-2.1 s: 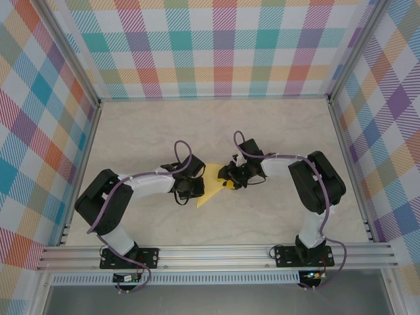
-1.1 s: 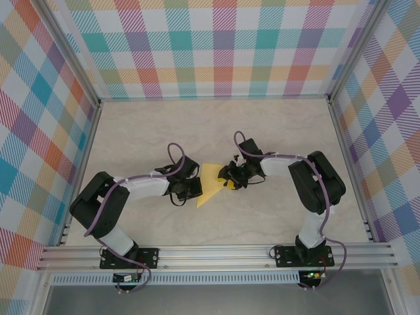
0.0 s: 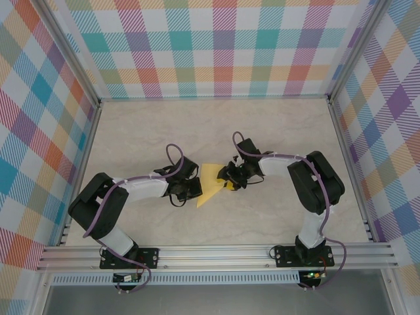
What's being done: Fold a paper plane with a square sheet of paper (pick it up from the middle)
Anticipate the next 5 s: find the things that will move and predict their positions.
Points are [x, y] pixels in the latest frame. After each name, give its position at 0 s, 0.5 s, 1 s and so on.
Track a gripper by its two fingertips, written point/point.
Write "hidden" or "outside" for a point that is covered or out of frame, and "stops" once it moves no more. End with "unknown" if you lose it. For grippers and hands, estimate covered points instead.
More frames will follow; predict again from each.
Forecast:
robot's left gripper: [198, 193]/[199, 193] [197, 193]/[198, 193] [190, 186]/[200, 184] [198, 194]/[211, 196] [198, 196]/[207, 197] [197, 197]/[206, 198] [195, 198]/[205, 200] [198, 197]/[204, 198] [203, 197]/[204, 197] stops
robot's right gripper: [218, 181]/[223, 186] [215, 176]/[221, 181] [213, 171]/[218, 175] [211, 168]/[215, 172] [211, 170]/[215, 173] [212, 170]/[215, 173] [213, 171]/[214, 172] [213, 171]/[215, 173] [214, 172]/[216, 174] [222, 164]/[227, 168] [224, 173]/[229, 176]

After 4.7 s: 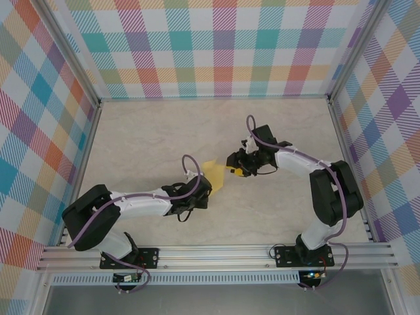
robot's right gripper: [226, 167]/[231, 171] [219, 176]/[221, 178] [207, 180]/[208, 180] [207, 179]/[208, 179] [216, 182]/[217, 183] [208, 178]/[209, 178] stops

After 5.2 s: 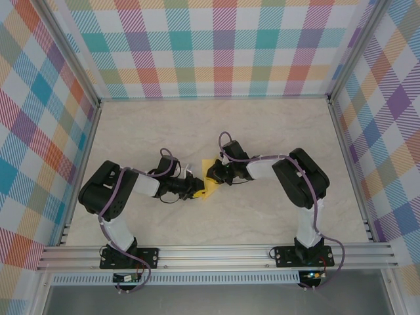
robot's left gripper: [205, 191]/[206, 189] [204, 192]/[207, 190] [204, 193]/[204, 193] [201, 194]/[203, 192] [200, 194]/[202, 193] [200, 194]/[201, 194] [192, 198]/[198, 195] [195, 196]/[201, 193] [197, 198]/[200, 197] [197, 200]/[198, 200] [195, 196]/[200, 194]

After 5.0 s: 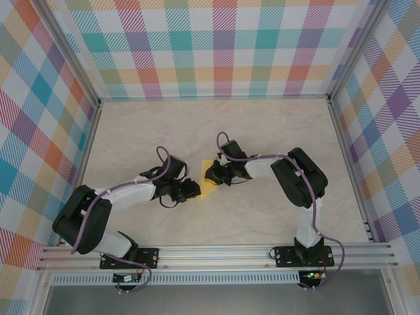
robot's left gripper: [195, 196]/[200, 194] [198, 197]/[201, 196] [196, 200]/[199, 199] [193, 202]/[195, 201] [206, 186]/[207, 185] [203, 195]/[204, 195] [201, 199]/[202, 199] [196, 207]/[197, 207] [202, 189]/[204, 188] [202, 193]/[202, 193] [200, 195]/[200, 195]

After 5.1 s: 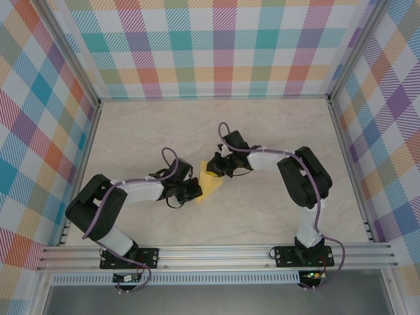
robot's left gripper: [200, 195]/[200, 195] [200, 195]/[200, 195] [200, 195]/[200, 195] [200, 195]/[200, 195] [200, 195]/[200, 195] [198, 196]/[199, 196] [207, 178]/[209, 176] [202, 198]/[205, 197] [196, 198]/[200, 196] [202, 200]/[205, 198] [189, 207]/[193, 205]
robot's right gripper: [206, 172]/[207, 172] [204, 180]/[205, 180] [214, 167]/[214, 168] [224, 152]/[225, 152] [209, 170]/[209, 170] [212, 173]/[212, 173] stops

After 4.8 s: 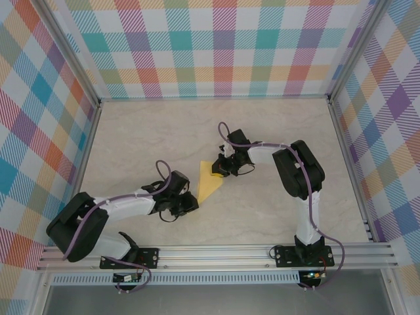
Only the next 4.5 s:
robot's left gripper: [194, 208]/[197, 207] [190, 185]/[196, 183] [194, 182]/[202, 180] stops
robot's right gripper: [213, 174]/[213, 174] [214, 168]/[219, 170] [221, 177]/[227, 181] [215, 185]/[221, 189] [213, 185]/[219, 190] [213, 183]/[219, 189] [212, 182]/[218, 188] [211, 174]/[218, 180] [217, 176]/[224, 181] [216, 176]/[223, 180]

